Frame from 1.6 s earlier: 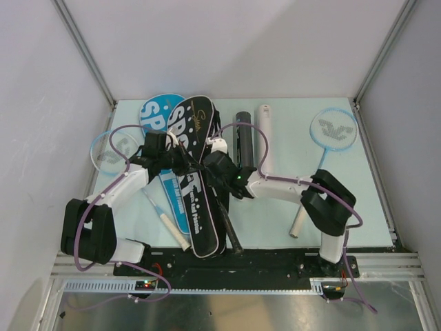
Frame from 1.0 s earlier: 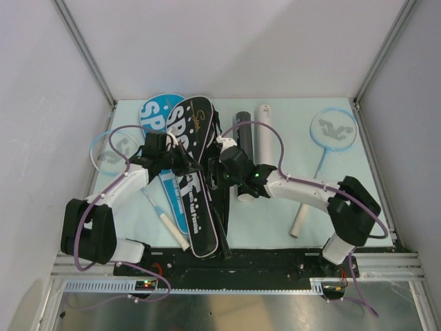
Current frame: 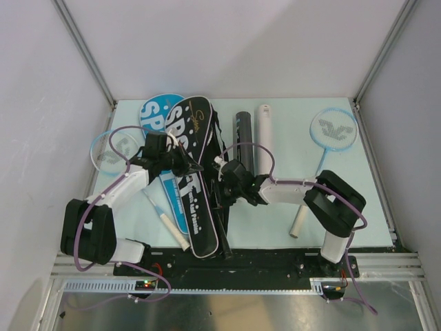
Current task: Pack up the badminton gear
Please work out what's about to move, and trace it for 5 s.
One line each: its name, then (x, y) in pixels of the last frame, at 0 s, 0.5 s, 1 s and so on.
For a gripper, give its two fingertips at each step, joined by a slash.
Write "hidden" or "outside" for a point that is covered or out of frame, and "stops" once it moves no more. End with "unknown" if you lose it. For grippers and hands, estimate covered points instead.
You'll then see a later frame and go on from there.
robot's left gripper: (202, 168)/(202, 168) (200, 169)/(200, 169) (197, 167)/(197, 167) (196, 170)/(200, 165) (190, 171)/(195, 167) (178, 173)/(184, 168) (170, 173)/(177, 168) (167, 161)/(174, 155) (156, 127)/(163, 120) (146, 116)/(152, 107) (142, 118)/(148, 108)
robot's right gripper: (208, 207)/(210, 207) (204, 191)/(205, 191) (192, 192)/(194, 192) (196, 186)/(209, 187) (203, 185)/(221, 186) (203, 201)/(220, 202) (201, 203)/(209, 204) (209, 200)/(209, 200) (219, 198)/(219, 198) (228, 191)/(228, 191) (225, 205)/(225, 205)

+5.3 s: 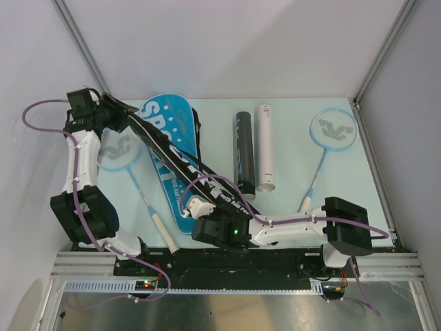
black racket bag: (192, 172) (194, 172) (196, 175) (199, 181) (199, 181) (199, 181) (199, 181) (199, 182) (199, 183) (200, 183) (200, 187)
robot's left gripper: (132, 119)/(137, 109) (136, 123)/(140, 114) (138, 120)/(139, 118) (138, 121)/(138, 121) (139, 121)/(139, 121) (139, 122)/(139, 122) (139, 122)/(139, 122) (139, 122)/(139, 122) (139, 122)/(139, 122) (141, 123)/(141, 123) (143, 125)/(143, 125)
robot's right gripper: (224, 207)/(224, 207) (225, 208)/(225, 208) (225, 207)/(225, 207) (212, 185)/(219, 180) (168, 144)/(178, 138) (154, 147)/(163, 143) (152, 139)/(161, 134) (145, 134)/(155, 129) (144, 131)/(149, 128) (151, 131)/(151, 131) (152, 133)/(152, 133)

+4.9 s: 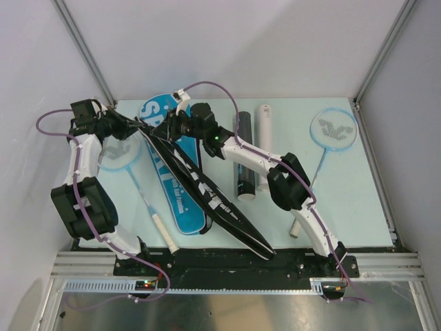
robot's right gripper: (151, 134)/(153, 133) (149, 133)/(152, 131) (138, 130)/(144, 128) (148, 128)/(154, 126) (149, 131)/(155, 129) (144, 129)/(151, 127) (148, 128)/(148, 128) (149, 129)/(149, 129) (157, 137)/(157, 137) (161, 144)/(161, 144) (184, 168)/(184, 168)

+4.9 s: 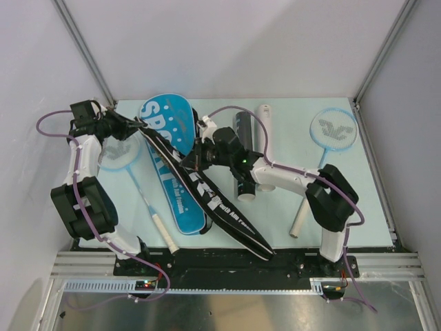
black racket bag: (201, 188) (203, 186) (202, 186) (202, 186) (202, 186) (201, 187) (199, 188) (199, 188) (199, 188) (203, 184) (208, 173)
robot's right gripper: (180, 164)/(180, 164) (211, 186)/(211, 186) (268, 208)/(268, 208) (237, 199)/(246, 195) (215, 190)/(218, 184) (209, 202)/(210, 197) (212, 209)/(213, 208) (210, 199)/(210, 199) (208, 203)/(208, 203) (234, 201)/(234, 201) (278, 204)/(278, 204)

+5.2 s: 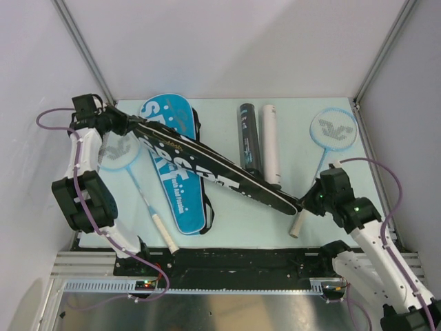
black racket bag: (209, 165) (209, 162) (208, 163) (207, 164) (207, 165) (206, 164) (218, 160) (221, 160) (223, 161) (226, 161) (228, 161)
robot's left gripper: (141, 121)/(141, 121) (140, 122)/(140, 122) (135, 122)/(135, 122) (135, 124)/(135, 124) (135, 125)/(135, 125) (129, 135)/(136, 118) (144, 157)/(154, 145) (171, 167)/(186, 159) (174, 180)/(188, 172) (188, 180)/(202, 174) (190, 181)/(200, 178)
robot's right gripper: (298, 202)/(298, 202) (306, 203)/(306, 203) (294, 179)/(307, 184) (231, 180)/(246, 168) (214, 172)/(219, 167) (219, 166)/(219, 166) (226, 159)/(226, 159) (227, 158)/(227, 158) (227, 160)/(227, 160) (232, 161)/(232, 161) (236, 161)/(236, 161)

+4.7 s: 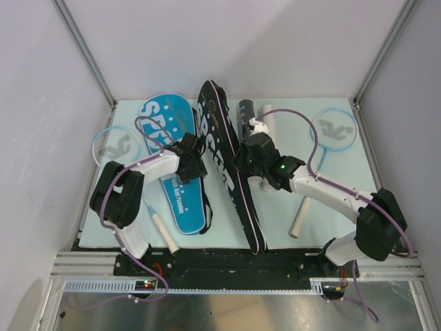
black racket bag: (228, 161) (228, 161) (237, 155) (235, 157) (233, 159) (232, 160) (229, 160) (223, 159) (212, 157) (201, 155) (201, 157)
blue racket bag: (175, 159) (176, 158) (171, 157) (169, 157) (168, 158) (169, 158) (168, 156) (165, 150) (154, 147) (155, 143) (164, 150)
robot's left gripper: (190, 181)/(203, 176) (193, 180)/(194, 179) (185, 180)/(185, 180) (176, 181)/(186, 177) (181, 180)/(194, 177) (184, 182)/(188, 181) (184, 176)/(184, 176) (172, 164)/(172, 164) (158, 156)/(158, 156) (156, 148)/(156, 148) (172, 158)/(172, 158)
robot's right gripper: (235, 160)/(235, 160) (235, 161)/(235, 161) (240, 155)/(240, 155) (236, 157)/(236, 157) (231, 158)/(231, 158) (231, 159)/(231, 159) (228, 160)/(228, 160) (219, 162)/(219, 162) (206, 159)/(206, 159) (199, 158)/(199, 158) (212, 155)/(213, 155)

